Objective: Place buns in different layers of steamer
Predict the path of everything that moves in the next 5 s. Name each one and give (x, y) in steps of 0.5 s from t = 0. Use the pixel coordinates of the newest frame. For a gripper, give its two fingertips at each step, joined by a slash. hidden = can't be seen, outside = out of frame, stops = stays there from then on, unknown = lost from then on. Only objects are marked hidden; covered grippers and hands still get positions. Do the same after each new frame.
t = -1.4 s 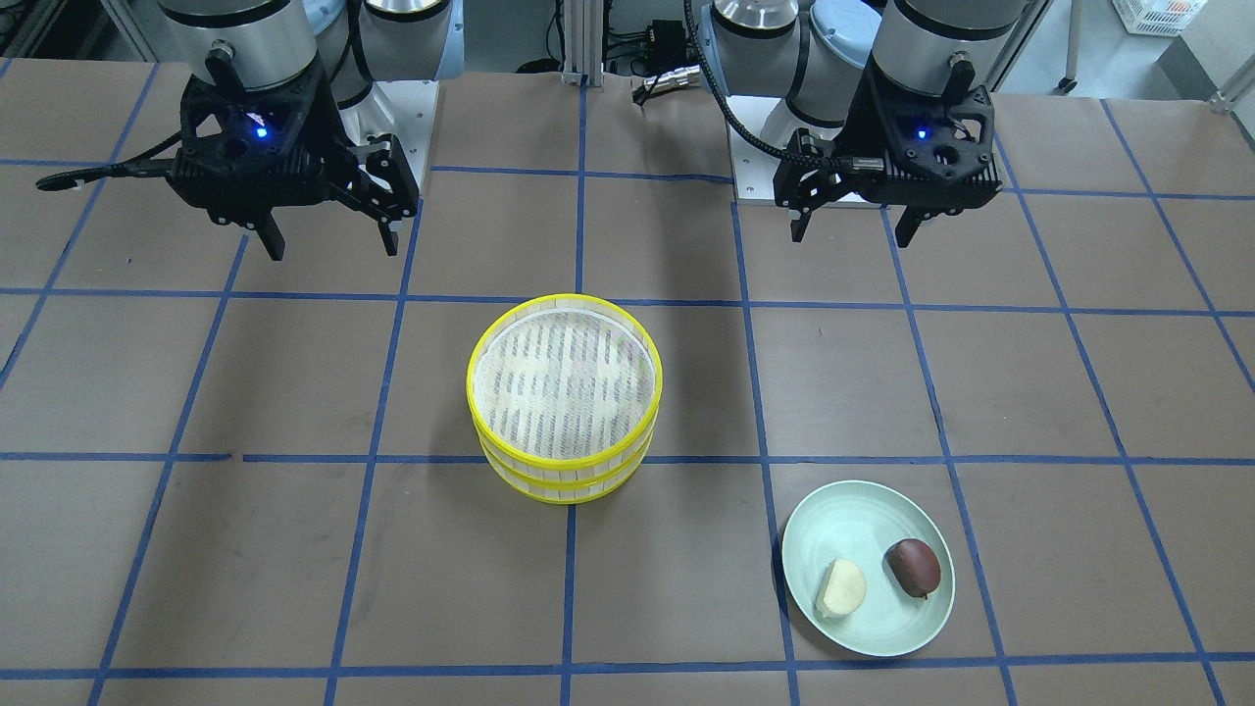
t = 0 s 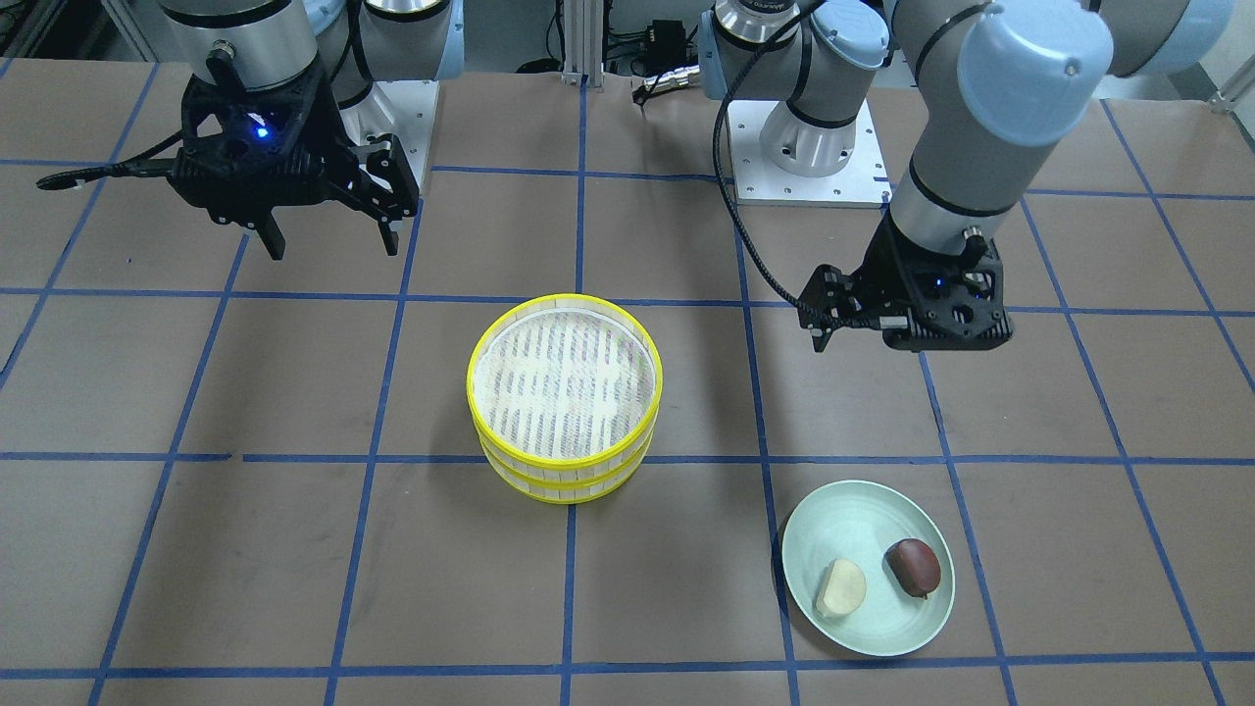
yellow-rimmed steamer layer: (565, 388) (565, 388) (565, 388) (565, 388) (565, 388) (565, 388) (565, 388) (565, 385) (566, 379) (477, 353) (353, 321)
yellow-rimmed steamer layer: (565, 416) (565, 416) (565, 416) (565, 416) (565, 416) (565, 416) (565, 416) (572, 421) (585, 430) stops
white bun: (841, 586) (841, 586) (841, 586) (841, 586) (841, 586) (839, 587) (838, 590) (847, 586) (860, 575) (812, 552) (733, 520)
robot's left gripper: (906, 344)/(819, 344) (901, 479)/(815, 470) (895, 562)/(813, 537) (883, 591)/(808, 556) (868, 597)/(800, 562) (867, 601)/(805, 569) (851, 595)/(823, 581) (857, 593)/(847, 588) (869, 572)/(862, 570) (851, 552)/(844, 550) (712, 507)/(705, 506)
robot's right gripper: (391, 251)/(287, 255) (391, 251)/(287, 255) (392, 251)/(288, 255) (418, 285)/(319, 287) (527, 353)/(442, 357) (537, 386)/(461, 393) (519, 393)/(459, 398) (504, 395)/(461, 399) (481, 392)/(474, 393) (397, 336)/(389, 336) (215, 328)/(206, 329)

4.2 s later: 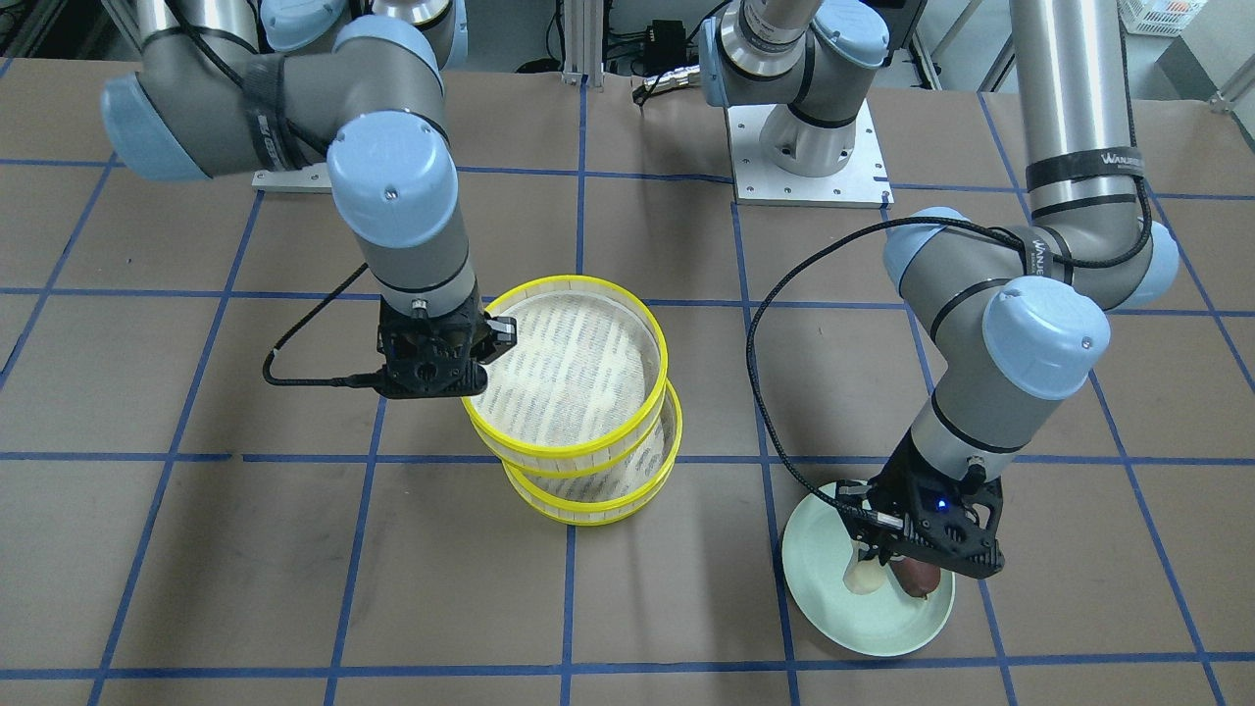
yellow-rimmed steamer layer: (567, 377) (417, 337) (344, 320) (322, 317) (300, 314) (303, 312) (364, 336) (450, 371) (514, 395) (551, 404) (582, 411)
white bun: (865, 571) (777, 540) (716, 504) (675, 465) (634, 426) (576, 418) hidden hidden hidden hidden hidden
robot's left gripper: (869, 564)/(862, 562) (807, 539)/(800, 537) (652, 483)/(646, 482) (598, 430)/(586, 429) (635, 413)/(565, 405) (638, 407)/(563, 398) (706, 431)/(628, 425) (861, 470)/(777, 467) (937, 492)/(854, 499) (968, 510)/(888, 525) (983, 512)/(910, 535)
robot's right gripper: (463, 371)/(456, 372) (320, 329)/(311, 330) (185, 327)/(176, 328) (176, 325)/(168, 327) (181, 325)/(172, 326) (190, 323)/(181, 325) (219, 325)/(211, 326) (320, 352)/(312, 352) (433, 389)/(426, 389) (478, 397)/(471, 396) (484, 398)/(477, 397)

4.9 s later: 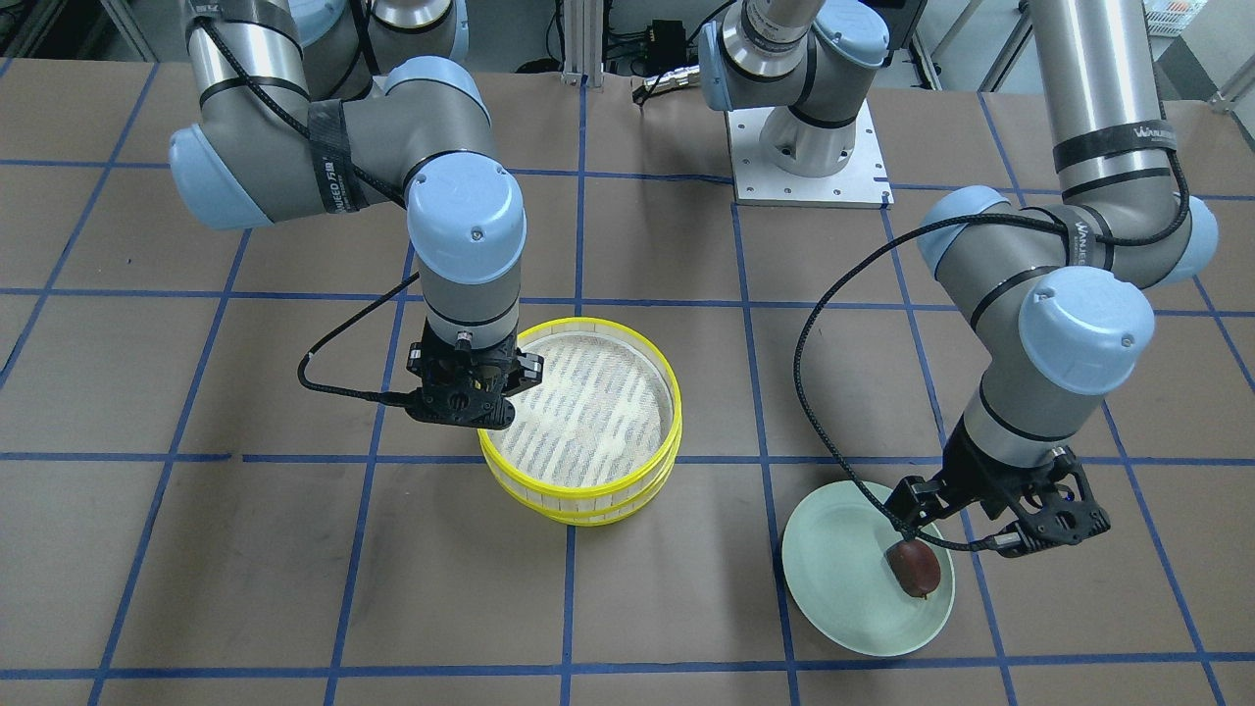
brown bun: (914, 567) (914, 567) (914, 567) (914, 567) (915, 568) (916, 569) (918, 571) (922, 574) (925, 577) (893, 566) (785, 527)
robot's left gripper: (983, 513)/(909, 535) (985, 513)/(912, 537) (1003, 515)/(930, 542) (990, 516)/(932, 558) (974, 541)/(919, 584) (948, 552)/(895, 592) (938, 549)/(887, 584) (932, 554)/(890, 580) (913, 563)/(903, 570) (929, 573)/(922, 577) (869, 560)/(863, 563)
robot's right gripper: (483, 398)/(476, 397) (493, 396)/(486, 396) (499, 396)/(492, 395) (506, 388)/(476, 386) (490, 298)/(398, 293) (435, 211)/(337, 203) (401, 211)/(302, 199) stops

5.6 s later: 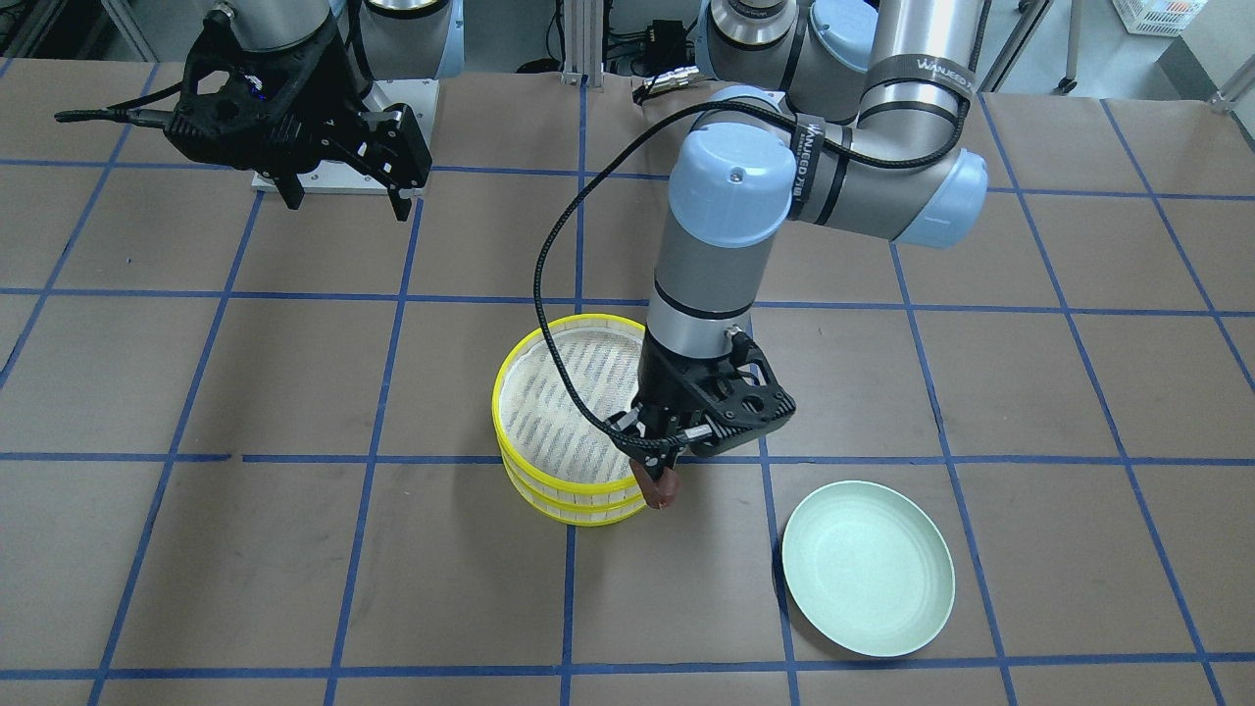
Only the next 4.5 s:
brown bun: (655, 481) (629, 442) (607, 417) (592, 420) (578, 423) (567, 426) stops
robot's left gripper: (663, 471)/(657, 474) (601, 416)/(593, 420) (629, 388)/(569, 419) (669, 396)/(593, 417) (789, 402)/(704, 406) (909, 346)/(815, 351) (895, 269)/(802, 270) (887, 264)/(796, 265) stops

